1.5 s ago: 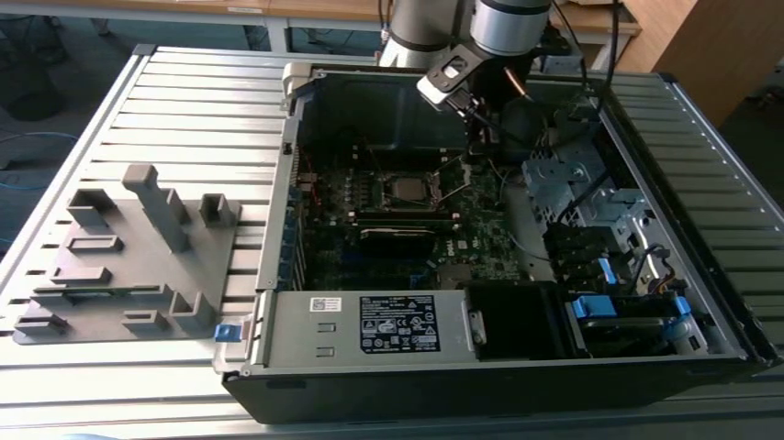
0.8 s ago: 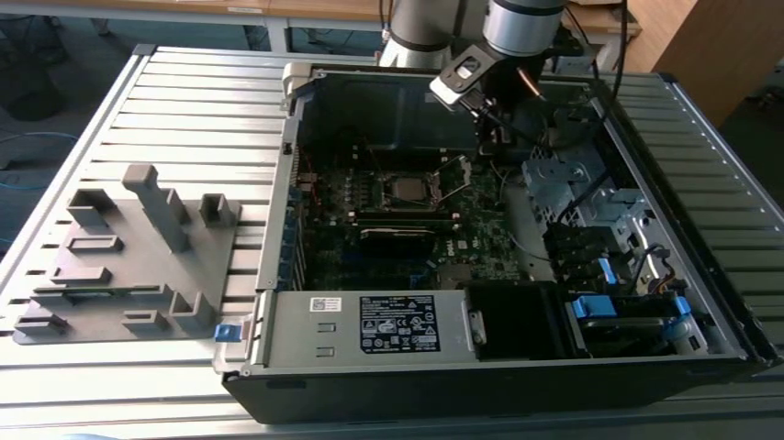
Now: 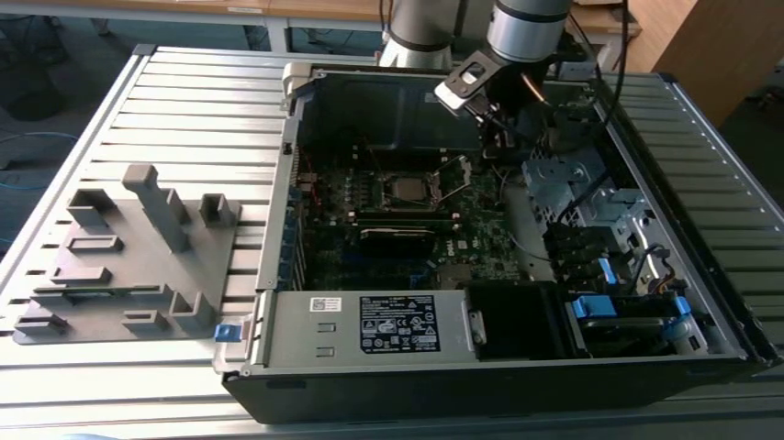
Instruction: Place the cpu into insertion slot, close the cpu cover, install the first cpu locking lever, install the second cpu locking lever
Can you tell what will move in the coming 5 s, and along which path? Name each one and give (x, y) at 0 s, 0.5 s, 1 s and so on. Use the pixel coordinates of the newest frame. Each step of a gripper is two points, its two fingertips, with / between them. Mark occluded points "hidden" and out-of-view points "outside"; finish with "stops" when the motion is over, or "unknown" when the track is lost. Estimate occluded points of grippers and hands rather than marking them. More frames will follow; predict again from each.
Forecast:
metal CPU socket cover: (452, 178) (452, 178) (452, 178) (452, 178) (452, 178) (451, 177) (449, 177) (448, 176) (447, 175) (441, 172) (435, 171)
gripper: (486, 166)/(485, 166) (485, 170)/(485, 170) (485, 173)/(485, 172) (485, 173)/(485, 172) (483, 173)/(483, 173) (480, 173)/(480, 173) (480, 173)/(479, 173) (476, 173)/(476, 173) (469, 173)/(469, 173) (458, 174)/(458, 173) (448, 174)/(448, 174)

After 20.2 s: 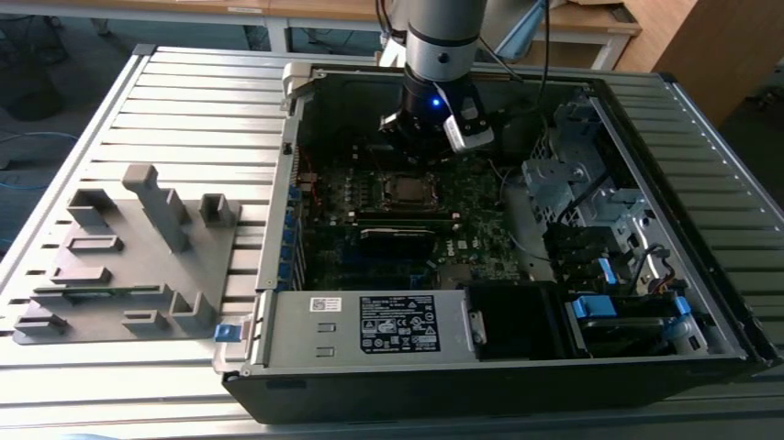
gripper: (424, 174)/(423, 174) (424, 175)/(423, 175) (424, 176)/(423, 176) (423, 178)/(423, 177) (421, 179)/(421, 179) (417, 181)/(417, 181) (411, 183)/(411, 183) (405, 184)/(404, 184) (400, 185)/(400, 185) stops

